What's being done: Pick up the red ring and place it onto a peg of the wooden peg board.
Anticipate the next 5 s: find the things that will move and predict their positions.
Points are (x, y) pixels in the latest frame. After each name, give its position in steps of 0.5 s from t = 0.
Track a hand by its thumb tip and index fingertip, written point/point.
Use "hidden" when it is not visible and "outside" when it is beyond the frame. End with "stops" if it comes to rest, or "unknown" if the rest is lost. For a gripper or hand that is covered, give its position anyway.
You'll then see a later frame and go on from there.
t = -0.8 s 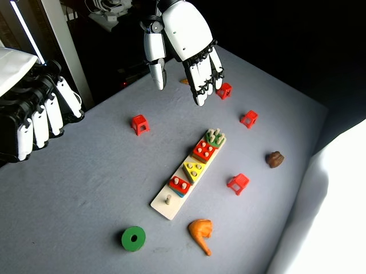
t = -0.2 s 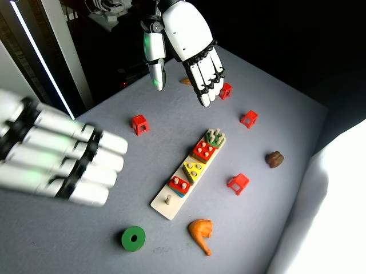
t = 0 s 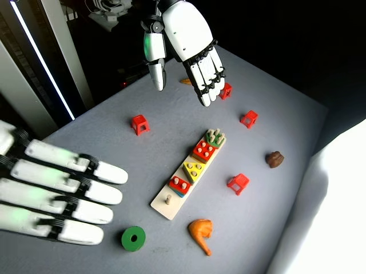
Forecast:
green ring: (133, 239) (133, 239) (133, 239) (133, 239) (133, 239) (130, 238) (128, 233) hidden hidden hidden hidden
left robot hand: (49, 168)/(127, 178) (77, 216)/(142, 227) (101, 238)/(156, 250) (113, 236)/(162, 246) (117, 234)/(156, 242) (118, 233)/(144, 239) (117, 227)/(140, 236) (140, 209)/(161, 218) (148, 200)/(169, 208) (153, 193)/(174, 200) (155, 192)/(176, 199)

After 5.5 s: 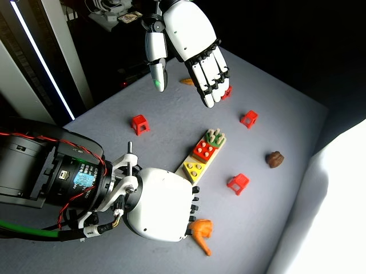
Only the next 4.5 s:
left robot hand: (157, 191)/(179, 198) (157, 190)/(179, 197) (157, 189)/(179, 195) (158, 189)/(180, 195) (158, 190)/(180, 196) (156, 193)/(179, 198) (156, 194)/(183, 198) (152, 193)/(185, 196) (143, 194)/(180, 195) (137, 197)/(179, 194)

